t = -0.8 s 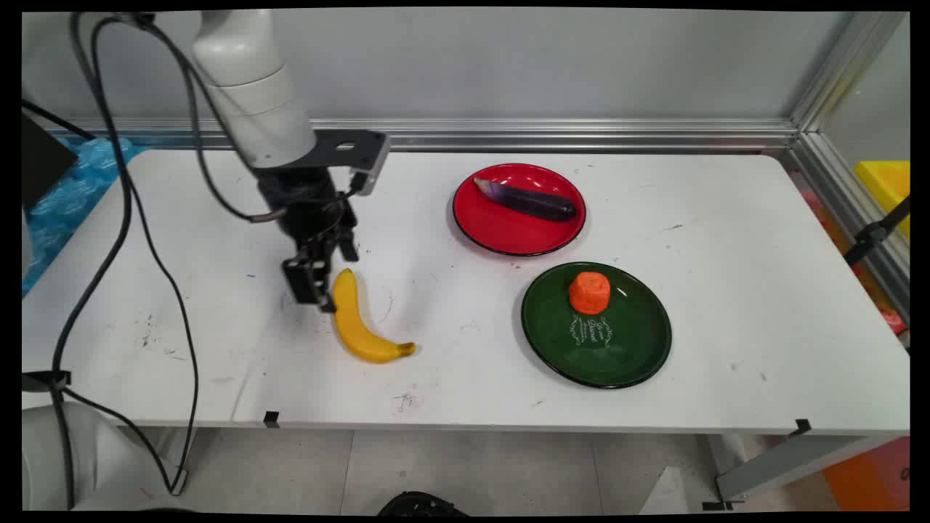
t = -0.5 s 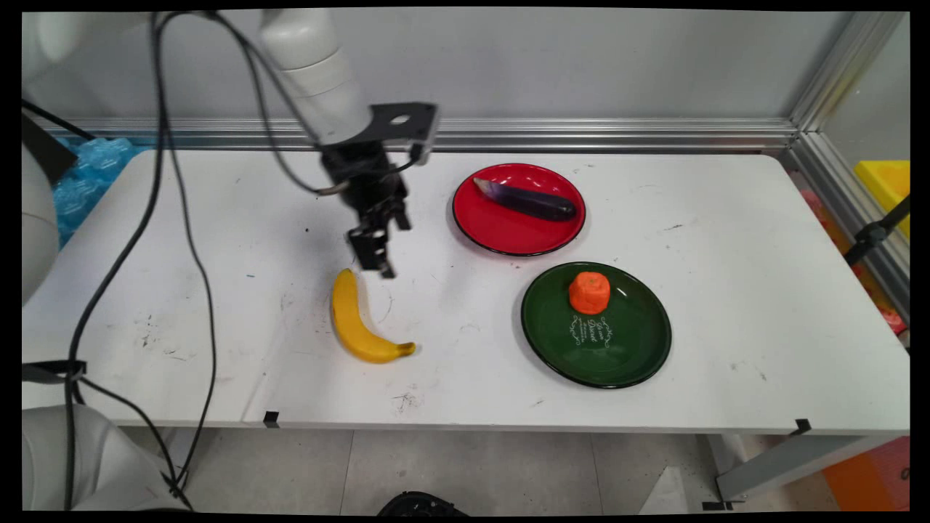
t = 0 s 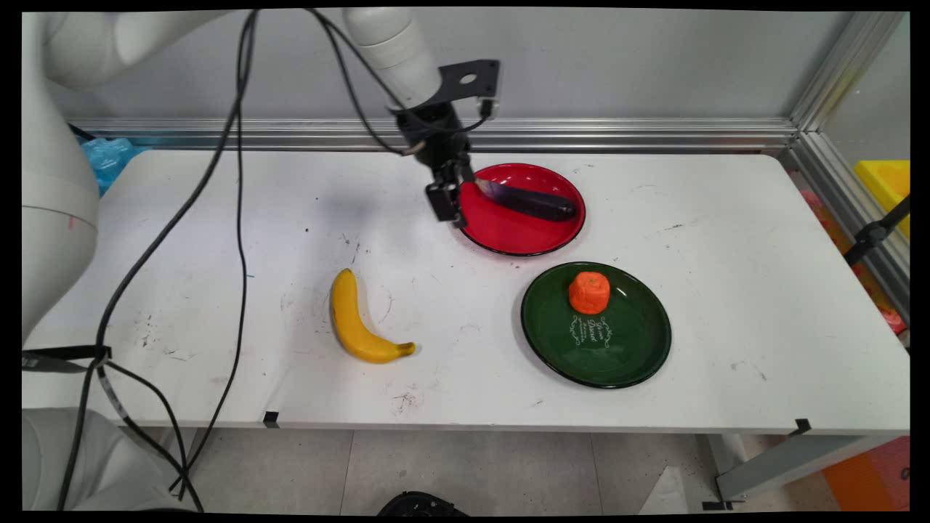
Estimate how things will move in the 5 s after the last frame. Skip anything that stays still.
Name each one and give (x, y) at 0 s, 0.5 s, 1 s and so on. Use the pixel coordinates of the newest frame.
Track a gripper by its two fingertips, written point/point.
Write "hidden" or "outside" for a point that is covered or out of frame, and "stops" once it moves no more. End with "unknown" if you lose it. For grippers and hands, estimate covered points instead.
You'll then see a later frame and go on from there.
purple eggplant: (529, 202) (529, 202) (529, 202) (529, 202) (532, 202) (541, 196) (559, 212) (580, 241) (602, 269) (603, 292) (602, 314)
black robot gripper: (461, 225)/(471, 180) (493, 199)/(505, 161) (508, 205)/(519, 172) (522, 212)/(532, 185) (531, 214)/(537, 194) (541, 208)/(546, 191) (560, 225)/(564, 208) (583, 255)/(586, 237) (606, 285)/(607, 266) (609, 308)/(610, 289) (609, 330)/(610, 310)

